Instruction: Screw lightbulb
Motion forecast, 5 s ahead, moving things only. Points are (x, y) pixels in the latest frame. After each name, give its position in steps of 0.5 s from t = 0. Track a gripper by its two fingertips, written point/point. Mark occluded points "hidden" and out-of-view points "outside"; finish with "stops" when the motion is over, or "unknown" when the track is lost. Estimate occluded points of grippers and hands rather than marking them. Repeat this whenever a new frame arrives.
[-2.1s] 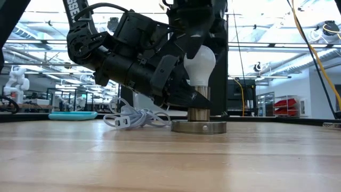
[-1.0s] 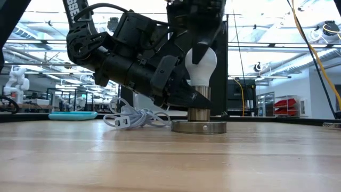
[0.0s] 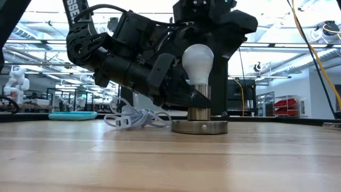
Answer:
robot's right gripper: (212, 75)/(193, 74) (212, 61)/(204, 69) (202, 36)/(203, 53) (193, 49)/(210, 60) (188, 62)/(202, 72) (195, 64)/(194, 72) (204, 65)/(186, 69) (202, 61)/(190, 69) (189, 40)/(199, 58) (185, 45)/(210, 63) (188, 52)/(202, 63)

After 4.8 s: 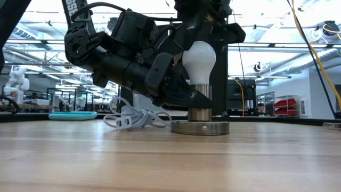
robot's right gripper: (186, 50)/(205, 64) (195, 53)/(202, 64) (208, 56)/(198, 65) (214, 62)/(195, 65) (201, 27)/(189, 40) (196, 26)/(208, 41) (188, 44)/(210, 55) (189, 56)/(206, 64) (200, 57)/(200, 63) (211, 59)/(193, 62) (207, 30)/(190, 38)

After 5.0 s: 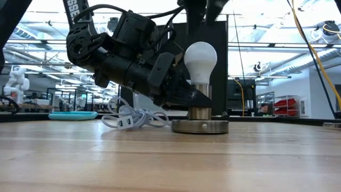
robot's right gripper: (207, 30)/(190, 38) (185, 11)/(200, 30) (188, 37)/(212, 47) (190, 63)/(210, 70) (194, 64)/(200, 69) (205, 64)/(191, 68) (215, 66)/(191, 66) (211, 57)/(190, 59) (199, 44)/(193, 56) (208, 42)/(202, 57) (196, 27)/(198, 46)

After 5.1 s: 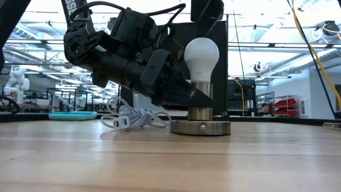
white light bulb: (201, 59) (201, 59) (201, 60) (201, 60) (200, 62) (198, 65) (197, 67) (197, 68) (196, 68) (195, 63) (194, 55)
robot's left gripper: (207, 108)/(209, 104) (207, 108)/(209, 104) (207, 108)/(209, 104) (207, 108)/(209, 104) (207, 108)/(210, 104) (201, 108)/(208, 105) (201, 108)/(207, 105) (200, 109)/(206, 106) (200, 110)/(206, 107) (202, 112)/(206, 111) (205, 113)/(202, 111)
robot's right gripper: (194, 21)/(198, 41) (198, 21)/(211, 35) (196, 21)/(215, 31) outside (253, 35)/(269, 55) (208, 26)/(229, 44) (193, 58)/(218, 69) (183, 65)/(208, 71) (182, 64)/(201, 67) (182, 63)/(199, 65) (179, 54)/(191, 58)

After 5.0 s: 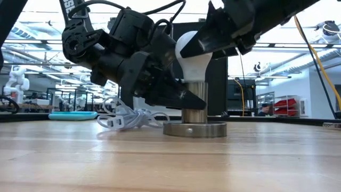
white light bulb: (194, 55) (189, 47) (186, 42) (194, 47) (197, 52) (199, 55) (200, 55) (200, 59) stops
brushed metal lamp base: (194, 114) (189, 114) (186, 114) (192, 112) (194, 113) stops
robot's left gripper: (205, 113)/(202, 111) (203, 110)/(193, 106) (202, 105)/(190, 99) (206, 106)/(196, 100) (207, 111)/(204, 107) (206, 113)/(203, 110) (205, 114)/(204, 110) (205, 114)/(206, 111) (204, 112)/(207, 110) (205, 112)/(207, 110) (205, 113)/(202, 110)
robot's right gripper: (179, 54)/(191, 58) (174, 41)/(177, 51) (174, 36)/(172, 49) (170, 32)/(173, 52) (172, 30)/(183, 42) (190, 9)/(198, 25) outside/(198, 9) (192, 20)/(195, 36) (191, 47)/(195, 58) (199, 60)/(196, 67) (203, 61)/(186, 65)

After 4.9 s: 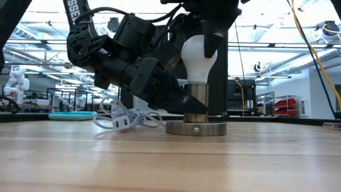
robot's right gripper: (202, 61)/(188, 65) (204, 63)/(185, 66) (206, 44)/(203, 58) (191, 29)/(204, 47) (185, 43)/(205, 57) (185, 51)/(198, 61) (195, 54)/(193, 60) (201, 54)/(184, 58) (185, 44)/(186, 58) (189, 49)/(209, 64) (189, 61)/(197, 70)

